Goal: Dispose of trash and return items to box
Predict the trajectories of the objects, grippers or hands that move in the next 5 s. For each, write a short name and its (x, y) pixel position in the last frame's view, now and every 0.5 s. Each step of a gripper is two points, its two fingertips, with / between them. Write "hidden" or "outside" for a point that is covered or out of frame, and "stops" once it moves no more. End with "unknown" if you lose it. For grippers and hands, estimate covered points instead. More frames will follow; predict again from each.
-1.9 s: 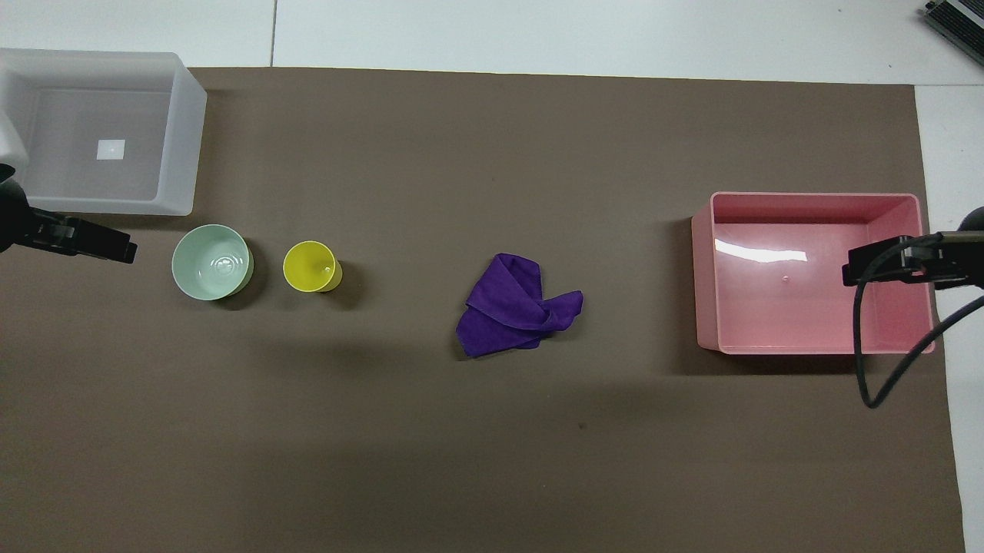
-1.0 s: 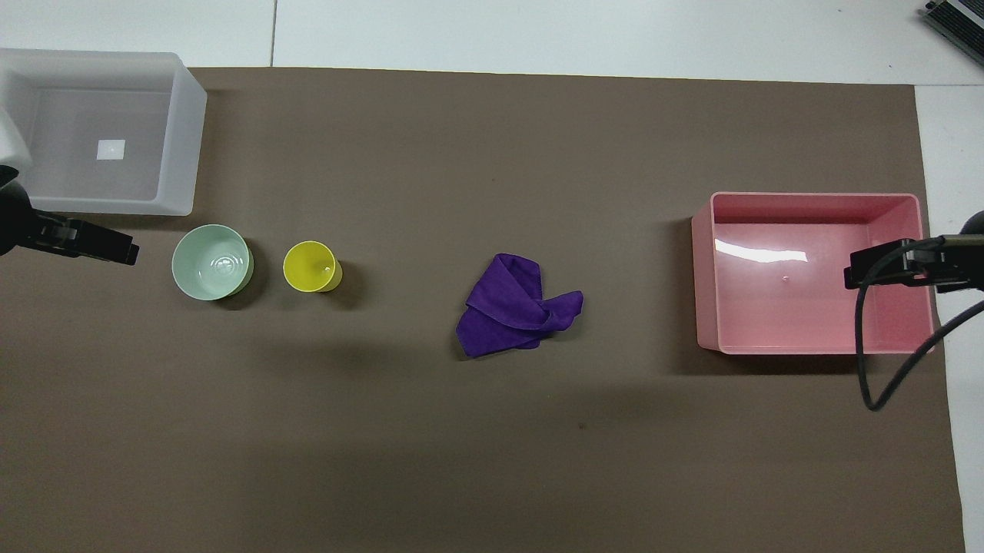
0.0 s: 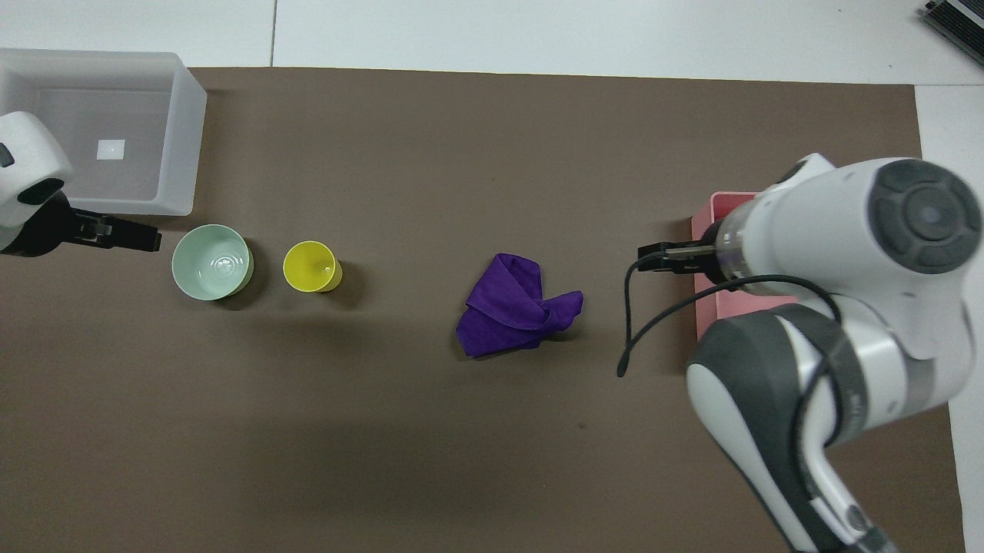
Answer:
mint green bowl: (212, 263) (212, 263) (212, 263) (212, 263) (201, 235) (176, 196) (136, 139) (112, 115) (111, 132) (116, 143) (117, 144)
purple cloth: (515, 307) (515, 307) (515, 307) (515, 307) (524, 309) (551, 311) (629, 306) (775, 284) (826, 280) (798, 287) (776, 290)
robot's left gripper: (153, 243)/(82, 232) (185, 253)/(122, 246) (200, 264)/(143, 262) (225, 264)/(175, 267) (203, 251)/(194, 252) (140, 197)/(139, 197) (101, 145)/(100, 145) (73, 115)/(71, 115) (78, 144)/(76, 144) (91, 144)/(64, 148) (110, 149)/(47, 153)
robot's right gripper: (719, 262)/(650, 263) (580, 272)/(523, 271) (542, 286)/(499, 287) (524, 287)/(522, 287) (533, 288)/(532, 288) (569, 287)/(569, 287) (649, 274)/(648, 274) (841, 254)/(841, 254) (916, 246)/(916, 246) (831, 257)/(830, 257) (835, 260)/(806, 260)

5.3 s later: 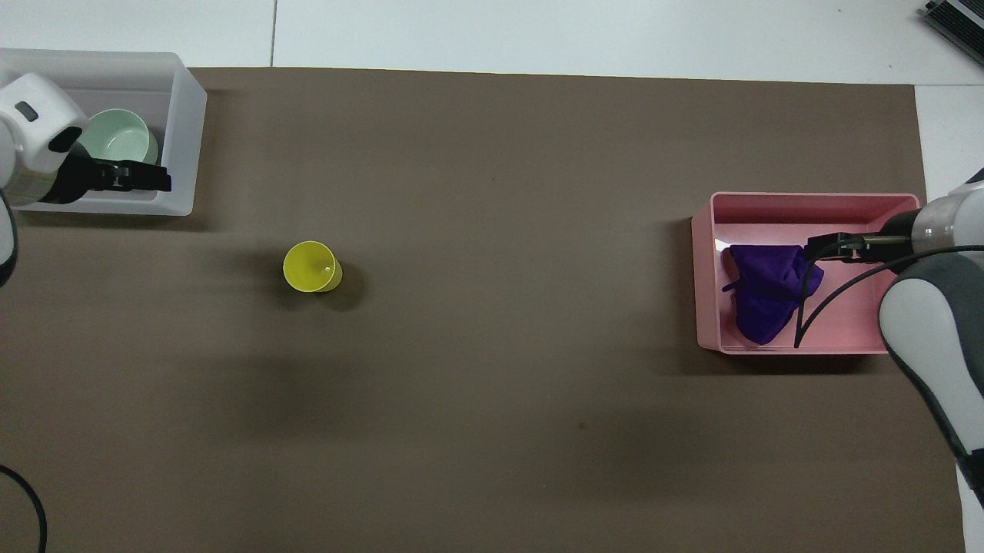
yellow cup: (312, 267) (312, 267) (312, 267) (296, 249) (225, 198) (115, 150) (91, 138) (104, 151) stops
robot's left gripper: (165, 184)/(102, 184) (274, 245)/(217, 242) (307, 266)/(260, 263) (288, 258)/(284, 258) (203, 193)/(201, 194) (79, 156)/(77, 156) (48, 137)/(47, 137) (81, 156)/(79, 157) (96, 153)/(60, 161) (116, 169)/(52, 166) (163, 244)/(97, 230)
robot's right gripper: (866, 255)/(810, 253) (873, 259)/(797, 252) (939, 266)/(848, 259) (943, 276)/(853, 273) (941, 278)/(852, 275) (939, 279)/(850, 276) (938, 279)/(849, 277) (937, 280)/(848, 278) (934, 285)/(846, 282) (944, 290)/(855, 289) (945, 291)/(856, 289)

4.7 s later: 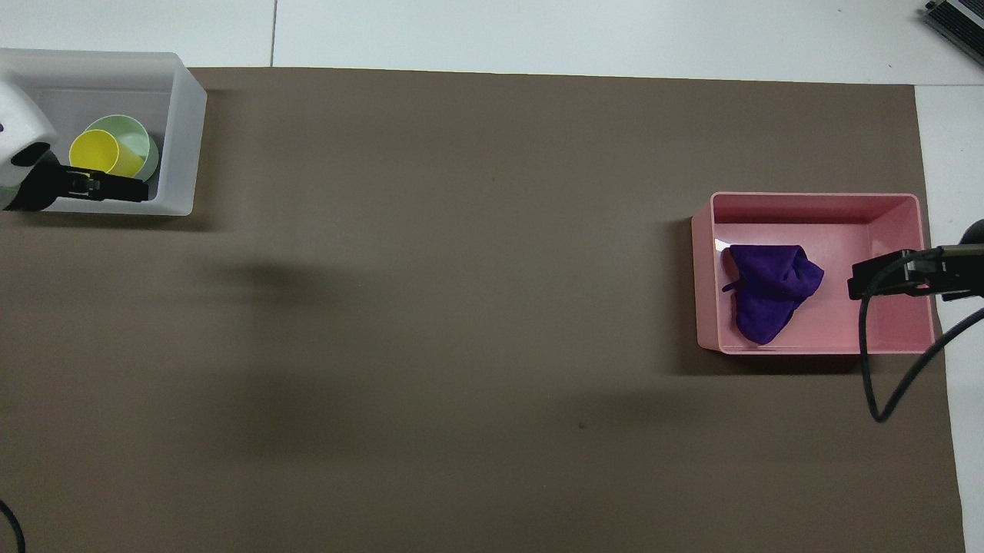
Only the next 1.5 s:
robot's left gripper: (141, 192)/(76, 185) (169, 263)/(99, 247) (141, 243)/(64, 225) (152, 246)/(78, 230)

